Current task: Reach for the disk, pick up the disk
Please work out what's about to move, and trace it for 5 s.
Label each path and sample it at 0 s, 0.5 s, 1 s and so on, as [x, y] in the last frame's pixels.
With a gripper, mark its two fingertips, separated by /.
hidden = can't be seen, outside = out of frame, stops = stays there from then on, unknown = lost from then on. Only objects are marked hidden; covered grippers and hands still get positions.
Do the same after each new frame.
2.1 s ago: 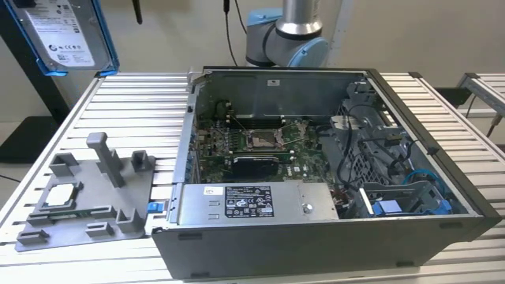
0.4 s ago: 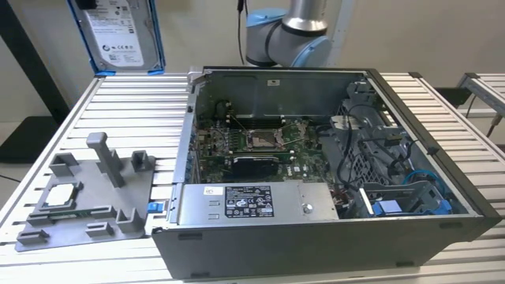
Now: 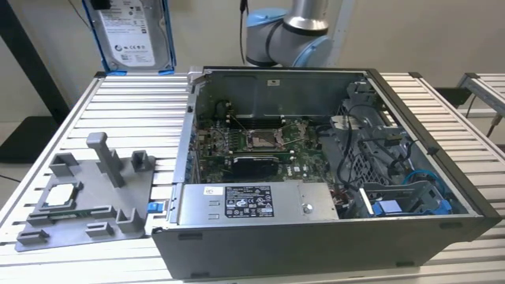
hard disk in blue caddy: [129, 28] [144, 28] [160, 28] [176, 28] [191, 28] [207, 28] [223, 28] [238, 28] [253, 28] [268, 28] [283, 28]
gripper: [107, 6]/[107, 6] [124, 6]/[124, 6] [141, 6]/[141, 6] [157, 7]/[157, 7] [174, 7]/[174, 7] [190, 7]/[190, 7] [206, 8]/[206, 8] [222, 8]/[222, 8] [238, 8]/[238, 8] [253, 8]/[253, 8] [269, 9]/[269, 9]

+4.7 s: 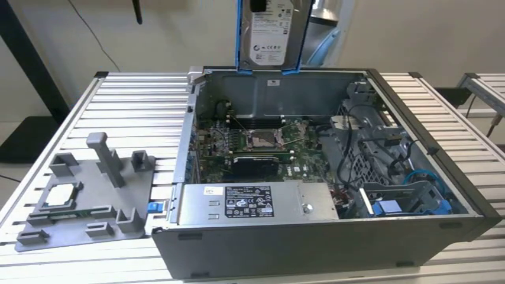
hard disk in blue caddy: [274, 28] [289, 28] [303, 28] [317, 28] [329, 28] [345, 28] [359, 28] [370, 28] [375, 29] [380, 30] [386, 33]
gripper: [260, 8]/[260, 8] [275, 9]/[275, 9] [290, 9]/[290, 9] [305, 9]/[305, 9] [320, 10]/[320, 10] [334, 10]/[334, 10] [349, 10]/[349, 10] [363, 11]/[363, 11] [367, 11]/[367, 11] [369, 13]/[369, 13] [375, 18]/[375, 18]

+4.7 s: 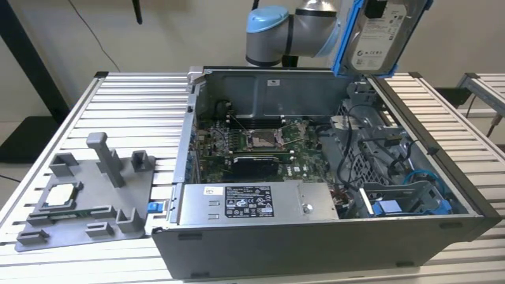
hard disk in blue caddy: [382, 30] [388, 36] [395, 41] [401, 47] [407, 53] [414, 60] [420, 67] [424, 73] [427, 79] [430, 85] [436, 100]
gripper: [372, 15]/[372, 15] [377, 21]/[377, 21] [383, 28]/[383, 28] [389, 34]/[389, 34] [394, 40]/[394, 40] [400, 46]/[400, 46] [405, 53]/[405, 53] [409, 59]/[409, 59] [413, 67]/[413, 67] [415, 75]/[415, 75] [419, 86]/[419, 86]

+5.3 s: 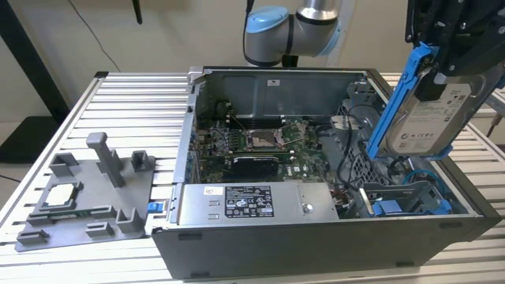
hard disk in blue caddy: [438, 106] [441, 117] [444, 127] [444, 134] [445, 141] [445, 148] [444, 149] [443, 149] [443, 150] [442, 153] [442, 155]
gripper: [422, 93]/[422, 93] [426, 103]/[426, 103] [429, 114]/[429, 114] [429, 129]/[429, 129] [430, 135]/[430, 135] [432, 137]/[432, 137] [428, 133]/[428, 133] [430, 135]/[430, 135] [430, 141]/[430, 141] [431, 147]/[431, 147] [430, 149]/[430, 149]

